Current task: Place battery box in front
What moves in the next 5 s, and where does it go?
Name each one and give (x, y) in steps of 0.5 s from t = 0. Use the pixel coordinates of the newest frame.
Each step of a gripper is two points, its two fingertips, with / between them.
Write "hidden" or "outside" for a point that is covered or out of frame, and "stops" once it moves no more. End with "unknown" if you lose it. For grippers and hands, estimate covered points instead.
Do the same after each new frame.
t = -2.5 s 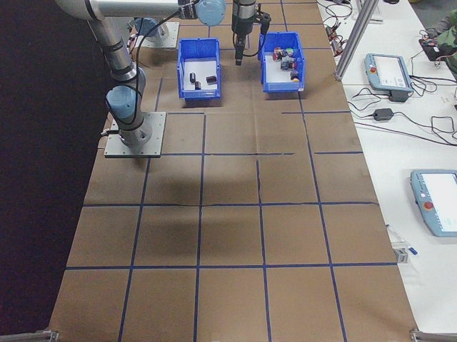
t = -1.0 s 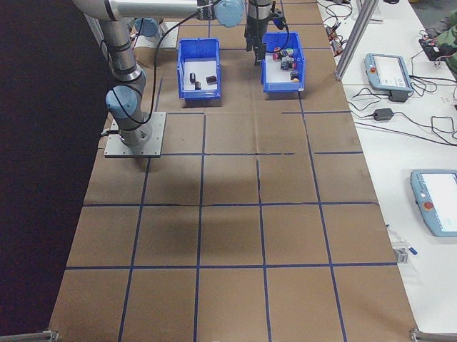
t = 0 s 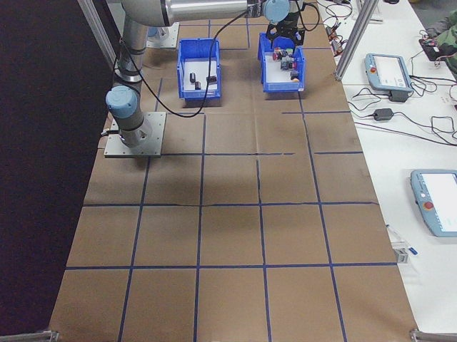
blue bin with colored push buttons: (281, 62) (281, 62) (281, 62) (281, 62) (281, 62) (281, 62) (281, 62) (280, 61) (288, 71) (297, 81) (305, 91)
robot's left gripper: outside outside outside outside/(209, 5) (172, 20)/(189, 23) (169, 36)/(186, 38) (168, 49)/(185, 52) (167, 54)/(183, 57) (173, 60)/(186, 62) (178, 65)/(182, 65) (183, 66)/(183, 66)
robot's right gripper: (273, 48)/(293, 52) (269, 43)/(288, 45) (268, 43)/(287, 45) (261, 39)/(279, 39) (251, 39)/(269, 39) (249, 47)/(265, 48) (254, 54)/(258, 54) (261, 51)/(261, 51) (273, 42)/(273, 42) (283, 48)/(283, 48) (289, 70)/(289, 70)

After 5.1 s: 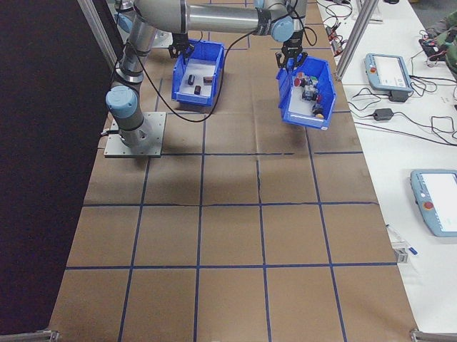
blue bin with black batteries: (198, 73) (215, 61) (233, 51) (259, 51) (280, 52) (283, 58) (286, 65) stops
blue bin with colored push buttons: (306, 93) (295, 109) (283, 124) (272, 126) (262, 127) (254, 125) (245, 123) (236, 113) (229, 99) (225, 85) (222, 73)
robot's left gripper: (184, 66)/(184, 66) (200, 55)/(200, 55) (220, 43)/(220, 43) (245, 41)/(245, 41) (265, 48)/(265, 48) (267, 57)/(270, 57) (262, 57)/(279, 55) (262, 50)/(279, 48) (250, 27)/(266, 29) (233, 3)/(243, 11) outside/(218, 1)
robot's right gripper: (289, 73)/(289, 73) (285, 93)/(285, 93) (263, 106)/(263, 106) (246, 111)/(246, 111) (243, 111)/(243, 111) (239, 111)/(239, 111) (227, 109)/(227, 109) (217, 98)/(217, 98) (208, 83)/(208, 83) (202, 69)/(202, 69) (205, 61)/(205, 61)

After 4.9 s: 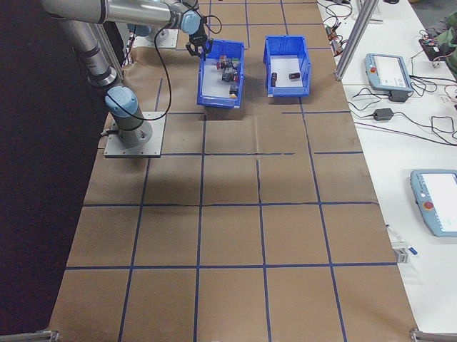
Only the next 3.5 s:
robot's left gripper: outside/(221, 2) outside outside outside outside stops
robot's right gripper: (204, 62)/(204, 62) (206, 61)/(207, 61) (201, 66)/(212, 63) (202, 59)/(218, 55) (205, 53)/(222, 49) (215, 62)/(231, 65) (231, 59)/(238, 69) (241, 49)/(242, 63)

